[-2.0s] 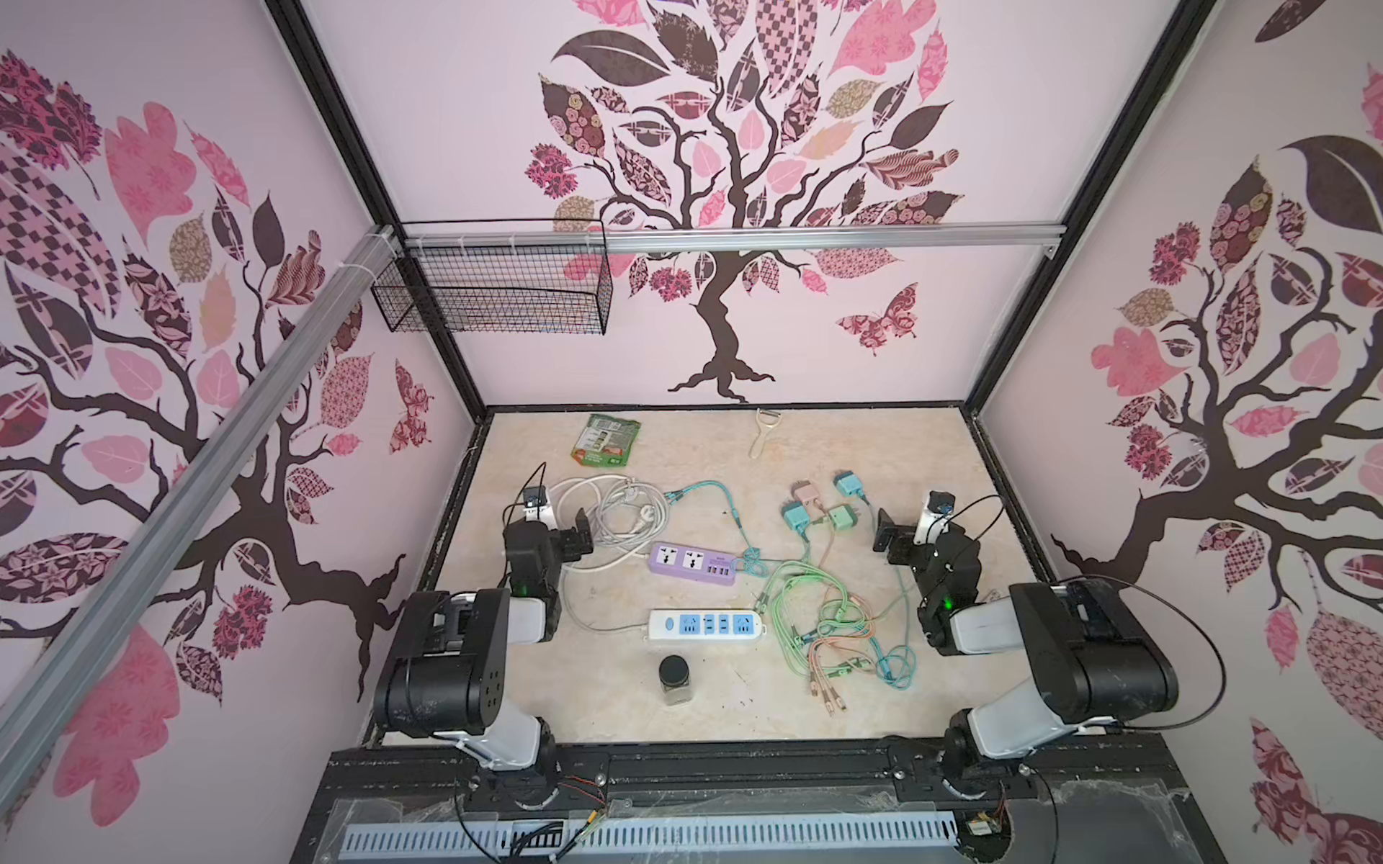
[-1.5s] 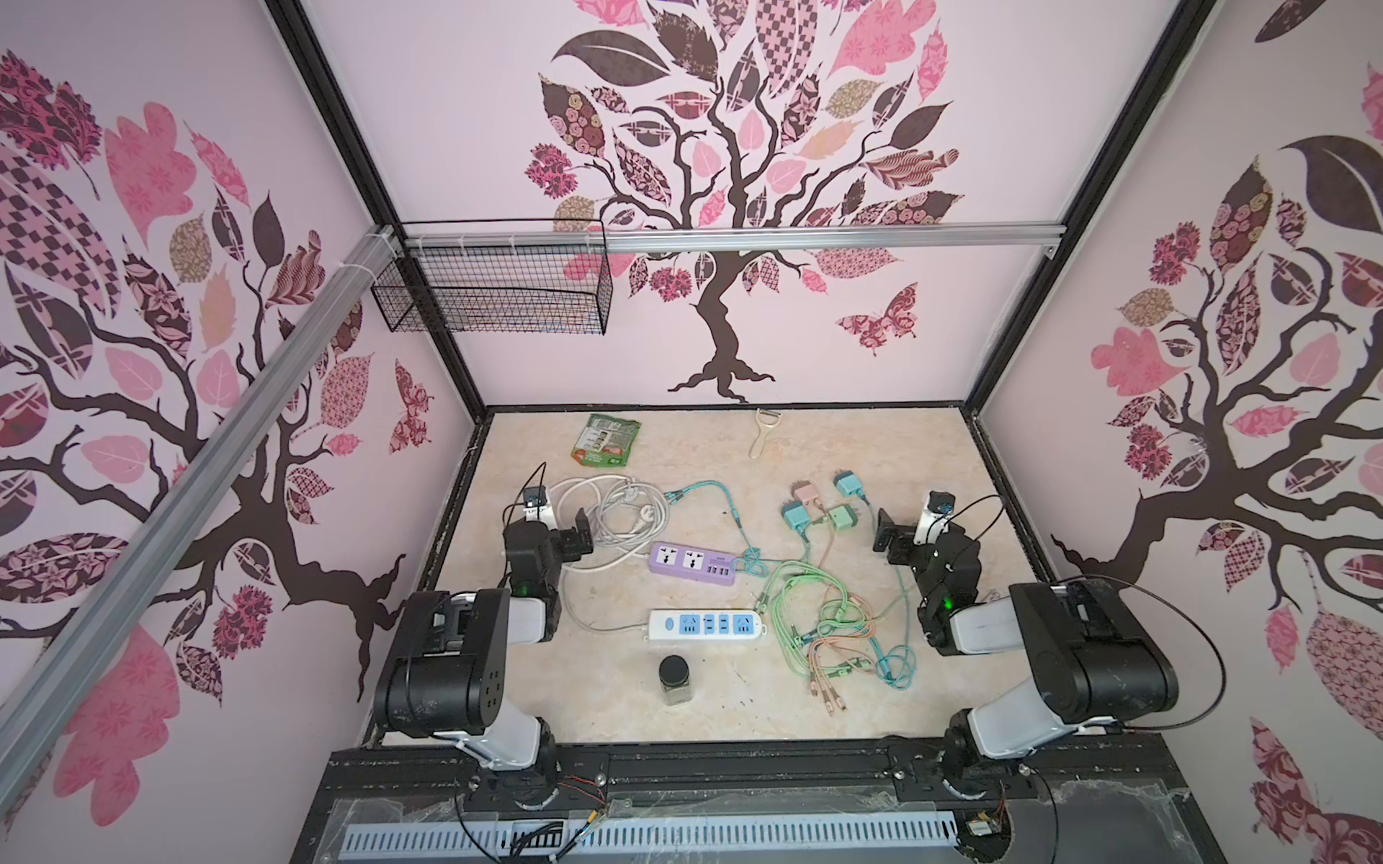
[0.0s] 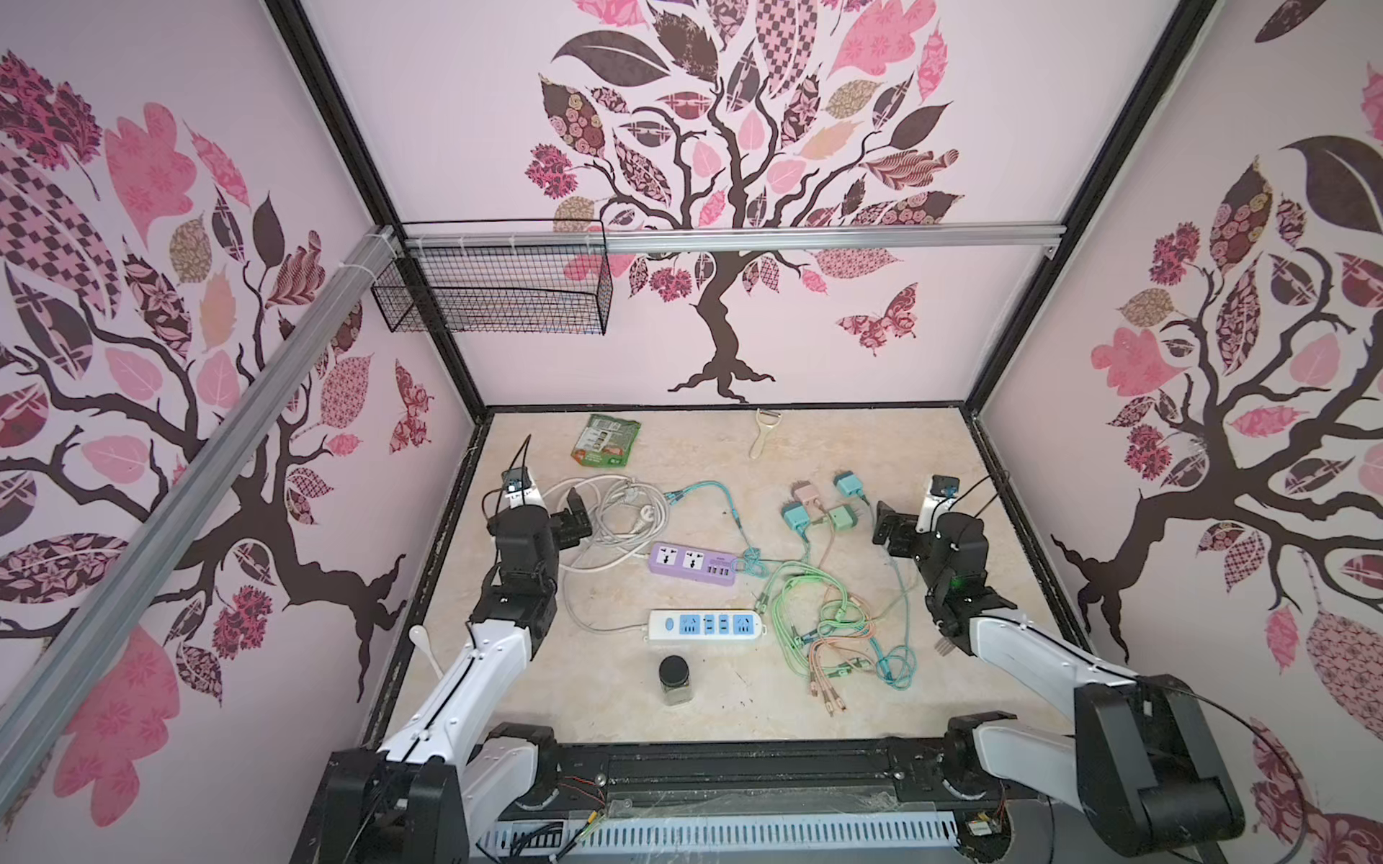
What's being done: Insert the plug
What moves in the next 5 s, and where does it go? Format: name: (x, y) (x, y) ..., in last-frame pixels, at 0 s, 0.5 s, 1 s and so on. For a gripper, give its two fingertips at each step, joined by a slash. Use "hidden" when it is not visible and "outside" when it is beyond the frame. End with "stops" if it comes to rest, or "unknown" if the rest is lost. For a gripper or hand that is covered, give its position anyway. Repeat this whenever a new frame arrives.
teal charging cable: (730, 525) (730, 525) (730, 525) (730, 525) (730, 525) (730, 525) (730, 525) (730, 525) (733, 527) (750, 539) (762, 558)
robot's left gripper: (517, 505)/(572, 491) (530, 502)/(587, 488) (559, 513)/(613, 507) (562, 509)/(615, 504) (561, 508)/(614, 504) (563, 508)/(615, 503) (563, 508)/(615, 503) (563, 508)/(615, 503) (572, 510)/(623, 506) (633, 515)/(678, 518) (701, 510)/(741, 516)
robot's right gripper: (879, 504)/(930, 509) (853, 499)/(897, 498) (814, 519)/(851, 512) (791, 526)/(822, 515) (788, 534)/(816, 523) (785, 525)/(809, 515) (783, 521)/(804, 513) (785, 523)/(802, 516) (788, 508)/(806, 501) (790, 508)/(809, 500) (781, 526)/(796, 512)

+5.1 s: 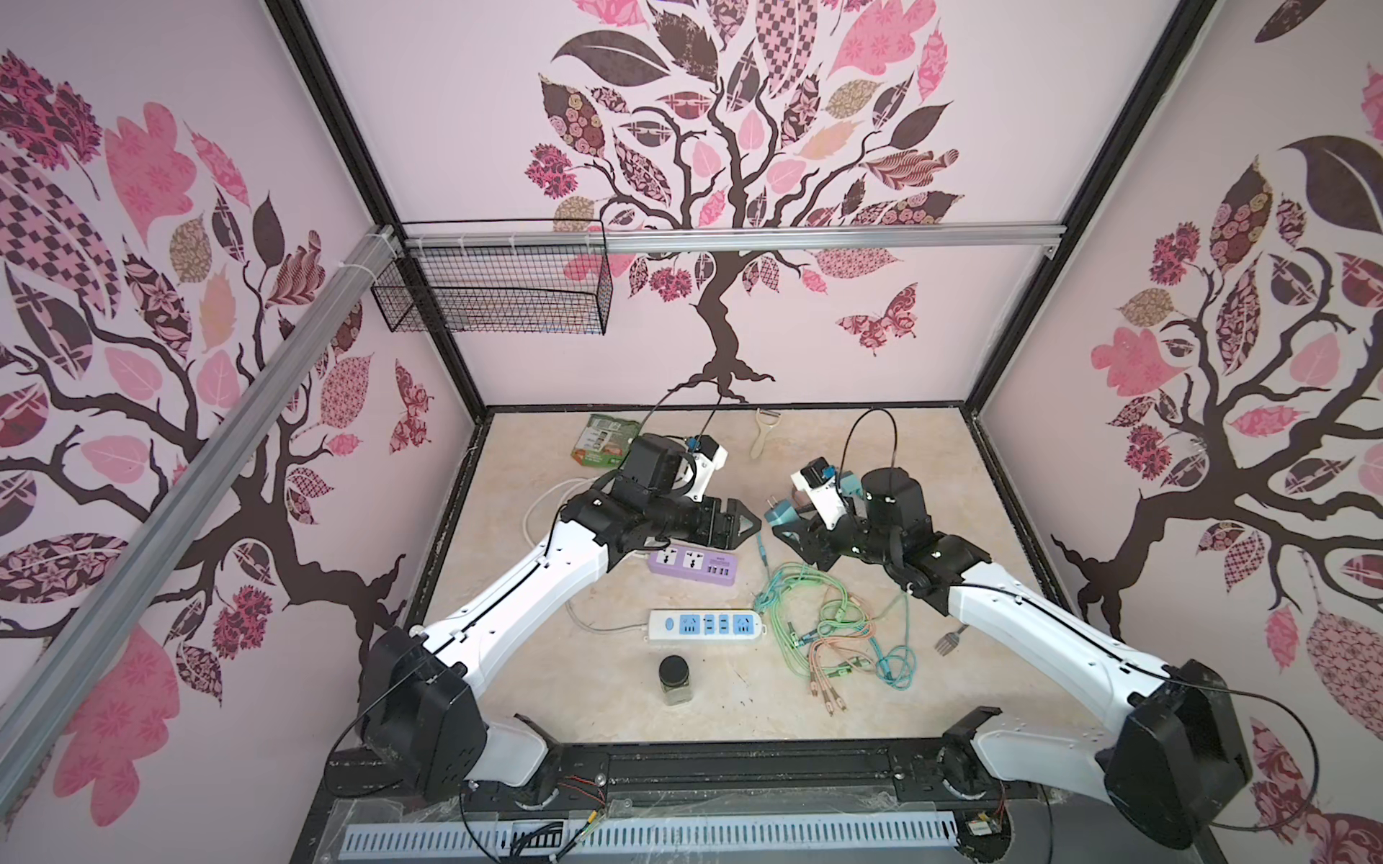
teal charging cable: (765, 564) (764, 566) (763, 568) (763, 568) (767, 564) (776, 553) (779, 549) (780, 549) (787, 552) stops
robot's left gripper: (718, 517)/(756, 523) (744, 521)/(774, 523) (762, 516)/(777, 516) (767, 516)/(778, 515) (773, 508)/(783, 507) (773, 492)/(782, 491) (771, 483)/(776, 484) (763, 485)/(766, 487) (776, 488)/(779, 491) stops
robot's right gripper: (774, 530)/(788, 516) (769, 534)/(783, 518) (768, 538)/(781, 521) (771, 537)/(785, 520) (789, 527)/(816, 505) (796, 555)/(809, 538) (794, 551)/(797, 538) (792, 523)/(790, 516) (790, 510)/(788, 504) stops

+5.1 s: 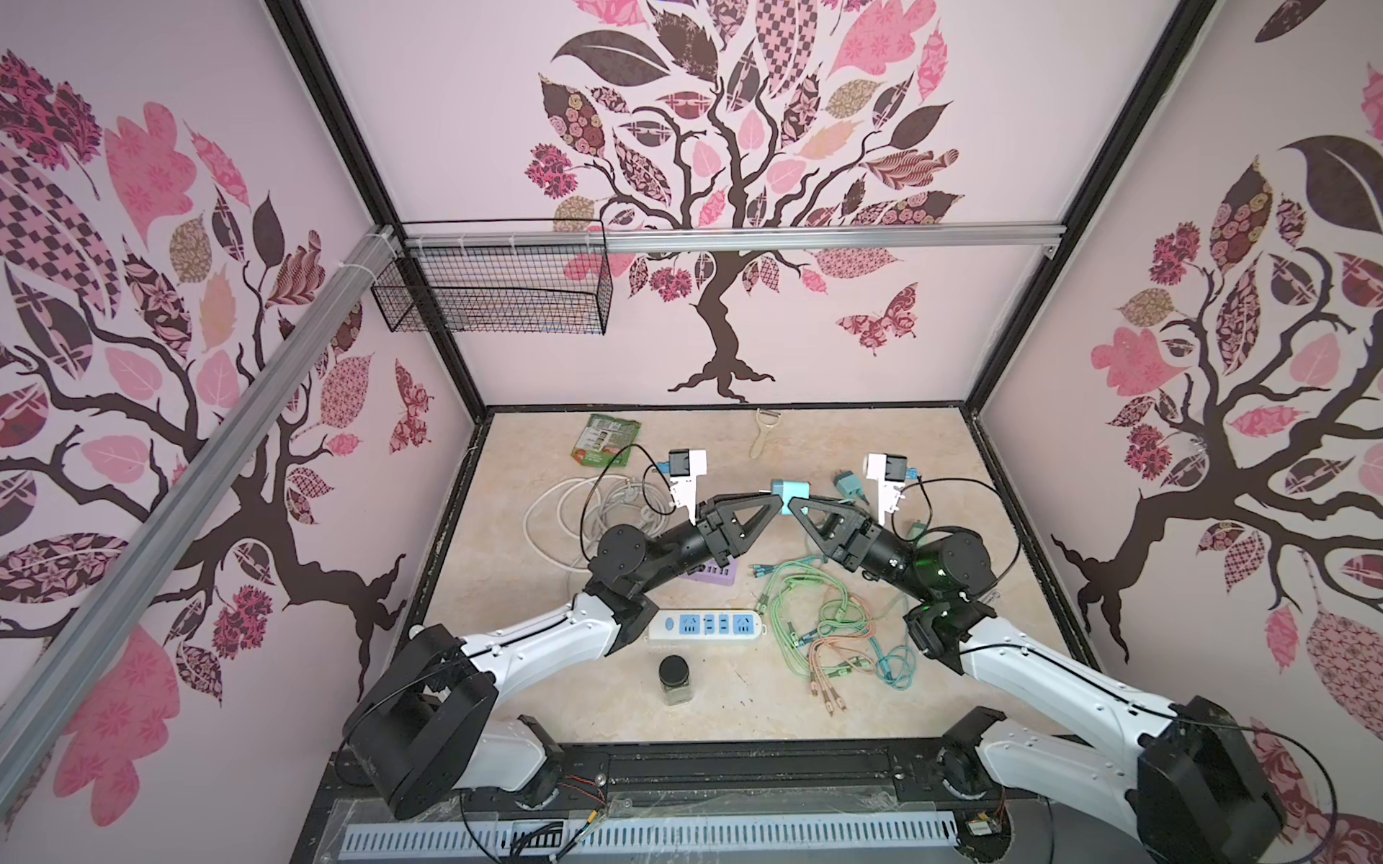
teal charger plug: (793, 495) (789, 493) (780, 488) (759, 456) (735, 422) (709, 404) (698, 429) (698, 488) (684, 503) (681, 518) (680, 528)
teal charging cable: (795, 553) (797, 551) (802, 546) (799, 539) (792, 519) (760, 480) (734, 471) (747, 494) (737, 506) (732, 515) (730, 521)
robot's left gripper: (776, 496)/(779, 500) (773, 497)/(777, 502) (739, 510)/(755, 522) (657, 548)/(685, 551) (641, 571)/(672, 569) (629, 579)/(662, 577) (627, 585)/(661, 579) (621, 577)/(646, 566) (630, 574)/(647, 565) (642, 568)/(653, 561) (646, 565)/(655, 559)
robot's right gripper: (792, 500)/(790, 496) (788, 500)/(787, 497) (781, 492)/(786, 487) (768, 469)/(777, 463) (731, 423)/(741, 419) (701, 388)/(711, 383) (697, 434)/(705, 429) (696, 488)/(704, 482) (683, 508)/(690, 499) (680, 523)/(687, 513) (679, 537)/(685, 527)

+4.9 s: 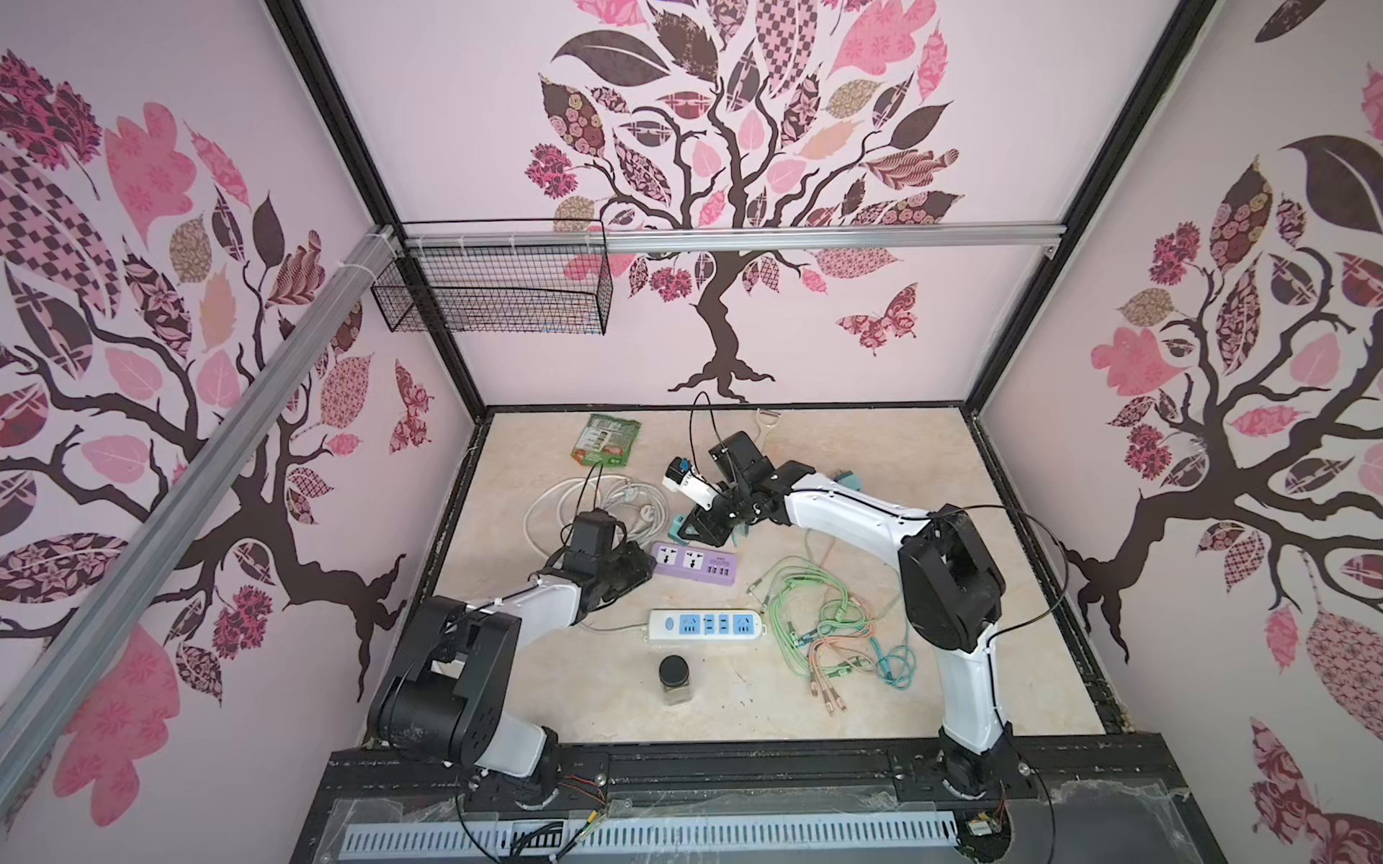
teal charging cable: (730, 521) (730, 523) (730, 523) hidden hidden hidden hidden hidden hidden hidden (724, 492)
robot's right gripper: (680, 535)/(686, 525) (676, 540)/(682, 529) (676, 544)/(681, 533) (672, 541)/(676, 529) (671, 543)/(674, 530) (671, 545)/(673, 532) (671, 544)/(672, 531) (670, 547)/(671, 534) (672, 547)/(675, 534) (674, 552)/(679, 538) (685, 567)/(692, 551)

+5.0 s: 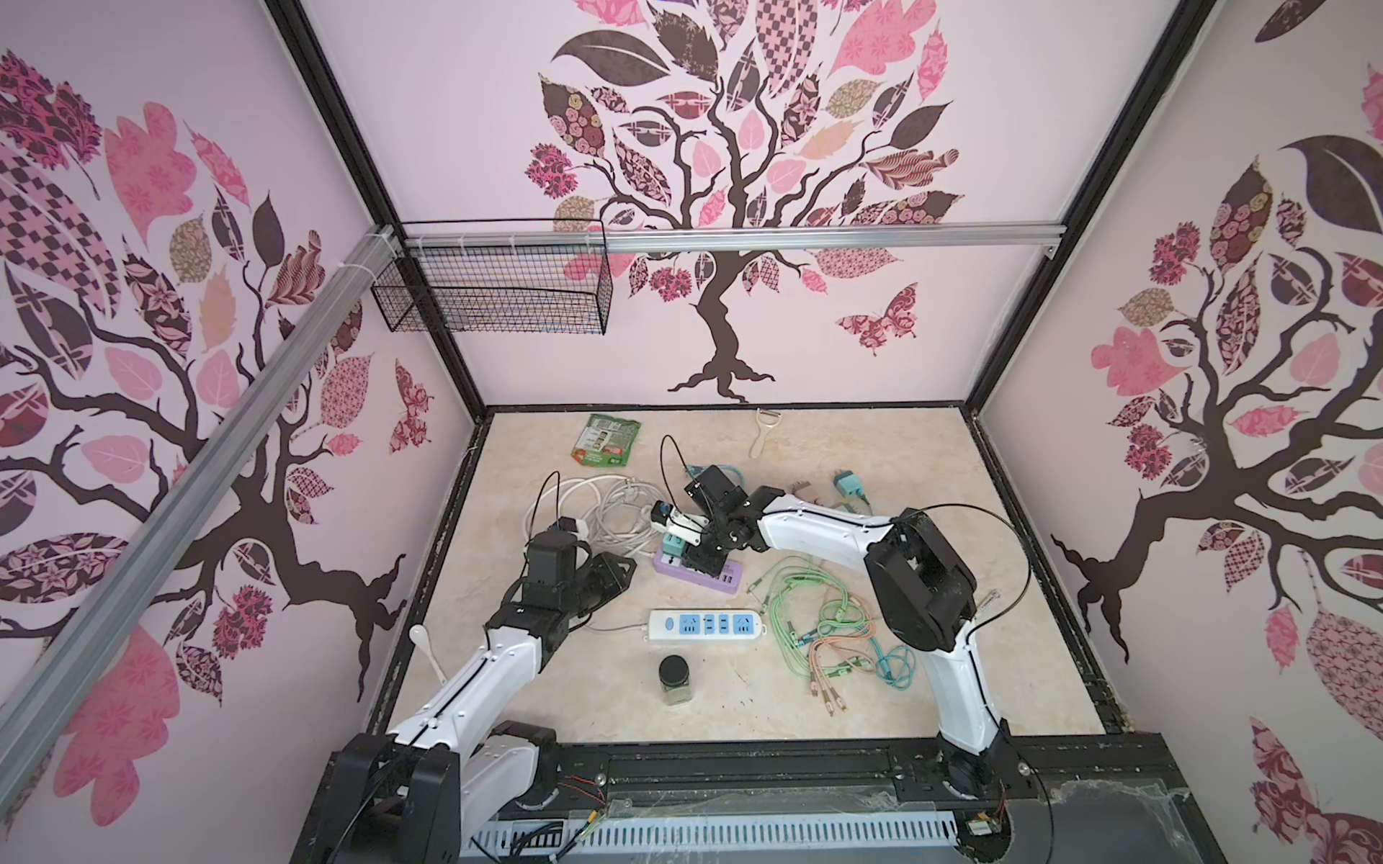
robot's right gripper: (685, 567)/(692, 551) (690, 586)/(702, 561) (686, 587)/(698, 557) (719, 607)/(732, 579) (785, 530)/(813, 519) (806, 511)/(840, 504) (863, 509)/(897, 512) (908, 523)/(942, 533) (909, 531)/(937, 541) (912, 542)/(925, 547) (882, 535)/(894, 540)

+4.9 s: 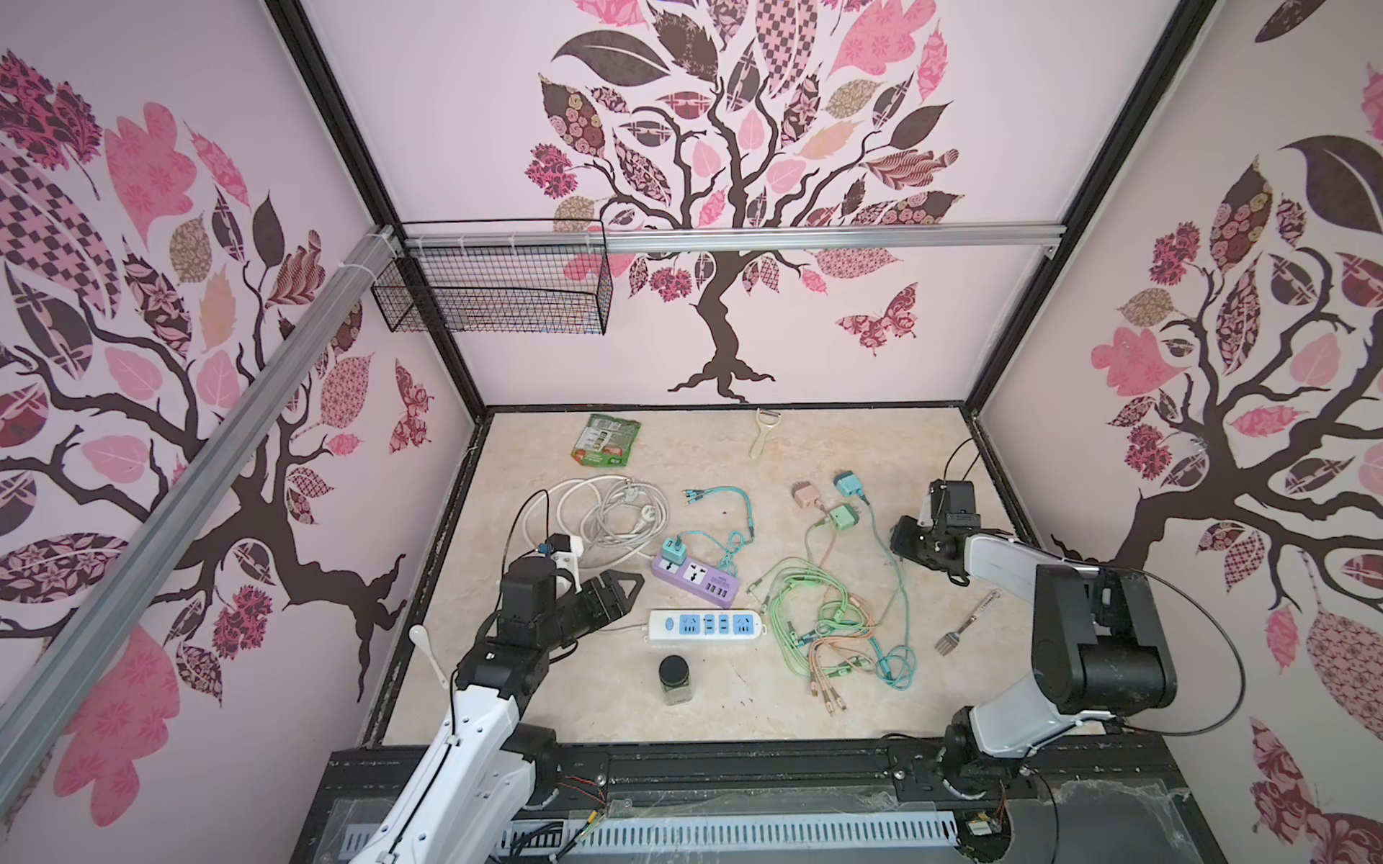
green charger plug: hidden (869, 531) (857, 539) (858, 544) (858, 546) (858, 546) (858, 546) (856, 543) (850, 531) (817, 522) (797, 533)
robot's left gripper: (616, 594)/(642, 580) (617, 592)/(643, 578) (618, 592)/(644, 578) (621, 594)/(646, 580) (620, 586)/(647, 572) (618, 584)/(647, 571) (618, 586)/(646, 573) (618, 583)/(646, 570) (626, 575)/(654, 564) (672, 558)/(697, 554) (716, 564)/(745, 565)
robot's right gripper: (892, 539)/(905, 544) (860, 534)/(869, 539) (853, 549)/(864, 556) (851, 532)/(882, 538) (855, 536)/(889, 536) (852, 553)/(882, 552) (852, 555)/(875, 555) (850, 553)/(870, 552) (840, 531)/(859, 529) (812, 534)/(830, 527) (781, 566)/(797, 554)

